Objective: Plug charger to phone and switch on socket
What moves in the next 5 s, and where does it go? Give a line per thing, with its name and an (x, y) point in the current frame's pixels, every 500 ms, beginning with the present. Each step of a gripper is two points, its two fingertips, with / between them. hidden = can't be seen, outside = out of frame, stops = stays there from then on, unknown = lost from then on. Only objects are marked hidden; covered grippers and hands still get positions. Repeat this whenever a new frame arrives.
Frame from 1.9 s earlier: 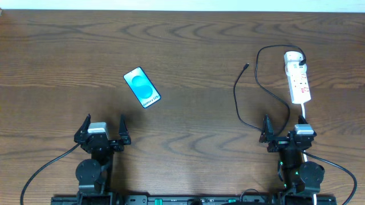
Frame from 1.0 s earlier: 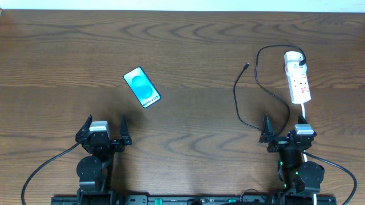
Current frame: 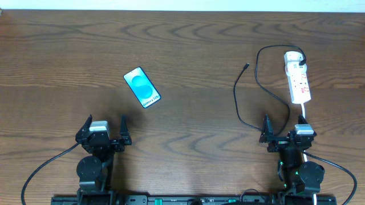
robot's left gripper: (92, 118)/(123, 117) (92, 118)/(123, 117) (92, 118)/(123, 117) (92, 118)/(123, 117) (92, 118)/(123, 117) (92, 118)/(123, 117) (90, 117)/(121, 115) (86, 111)/(118, 109) (78, 95)/(113, 91) (92, 67)/(125, 61) (125, 66)/(157, 64)

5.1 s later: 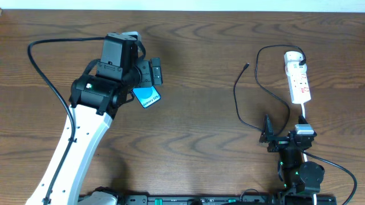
blue-screen smartphone: (142, 87) (142, 87) (142, 87) (142, 87) (142, 87) (142, 87) (142, 87) (142, 87) (141, 88) (141, 91) (140, 95)
robot's left gripper: (129, 68)/(160, 66) (118, 79)/(145, 64) (120, 86)/(142, 69) (119, 90)/(139, 72) (127, 82)/(148, 66) (129, 86)/(150, 72) (130, 89)/(152, 77) (131, 92)/(152, 81) (130, 92)/(151, 81) (131, 94)/(147, 85) (130, 98)/(146, 89)

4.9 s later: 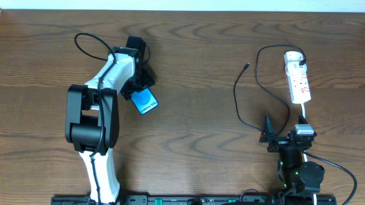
blue-screen smartphone: (140, 94) (141, 98) (149, 101) (169, 101) (181, 96) (184, 94) stops
robot's left gripper: (131, 96)/(146, 88) (129, 98)/(145, 89) (142, 105)/(159, 97) (165, 104)/(178, 93) (178, 99)/(188, 85) stops
robot's right gripper: (268, 115)/(300, 115) (268, 115)/(299, 115) (268, 115)/(299, 115) (268, 115)/(299, 115) (268, 115)/(299, 115) (268, 115)/(299, 115) (268, 115)/(300, 115) (264, 114)/(290, 115) (265, 113)/(281, 117) (272, 99)/(292, 110) (272, 67)/(292, 79)

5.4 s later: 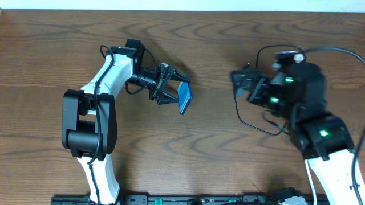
blue-screen smartphone: (185, 94) (185, 94) (185, 94) (185, 94) (185, 94) (184, 93) (185, 90) (193, 86) (217, 80) (218, 84) (216, 85)
robot's left gripper: (181, 99)/(189, 82) (181, 99)/(189, 82) (181, 99)/(189, 82) (181, 99)/(189, 82) (181, 99)/(189, 82) (181, 99)/(189, 82) (180, 97)/(188, 80) (161, 87)/(168, 64) (125, 78)/(136, 66) (96, 125)/(127, 123) (108, 118)/(122, 105)
robot's right gripper: (229, 75)/(254, 83) (185, 95)/(211, 99) (179, 101)/(198, 105) (180, 97)/(192, 100) (181, 93)/(192, 96) (180, 98)/(183, 98) (183, 97)/(183, 97) (198, 90)/(198, 90) (221, 83)/(221, 83) (222, 90)/(222, 90) (221, 92)/(221, 92)

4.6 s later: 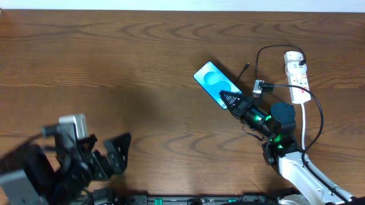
blue-screen smartphone: (217, 85) (216, 85) (215, 85) (200, 95) (195, 98) (195, 99) (190, 100) (189, 99) stops
robot's left gripper: (97, 135)/(129, 133) (115, 113)/(123, 97) (165, 101)/(165, 85) (177, 100)/(175, 83) (179, 98)/(177, 84) (182, 100)/(179, 85) (182, 101)/(179, 87) (182, 99)/(180, 89) (185, 99)/(184, 92) stops
robot's right gripper: (222, 92)/(222, 92) (220, 93)/(220, 93) (219, 93)/(219, 93) (202, 104)/(202, 104) (199, 104)/(199, 104) (198, 105)/(198, 105) (192, 108)/(192, 108) (194, 106)/(194, 106) (191, 108)/(191, 108) stops

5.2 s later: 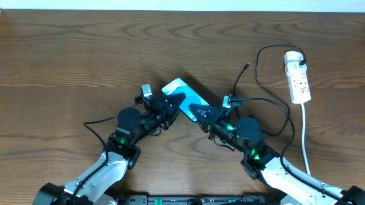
blue-screen smartphone: (186, 100) (184, 101) (184, 99) (177, 103) (172, 94) (192, 75) (196, 90) (200, 98) stops
robot's left gripper: (184, 97)/(184, 94) (183, 97)/(183, 95) (183, 96)/(183, 95) (176, 100)/(176, 99) (170, 90)/(170, 90) (191, 71)/(192, 70) (198, 88)/(198, 87) (201, 95)/(201, 94) stops
robot's right gripper: (191, 107)/(191, 107) (188, 109)/(188, 109) (184, 112)/(185, 118) (186, 113)/(192, 116) (202, 102)/(212, 101) (227, 107)/(243, 111) (235, 79)/(265, 85) (230, 81)/(259, 87) (230, 64)/(250, 69) (236, 67)/(251, 72) (237, 71)/(239, 72)

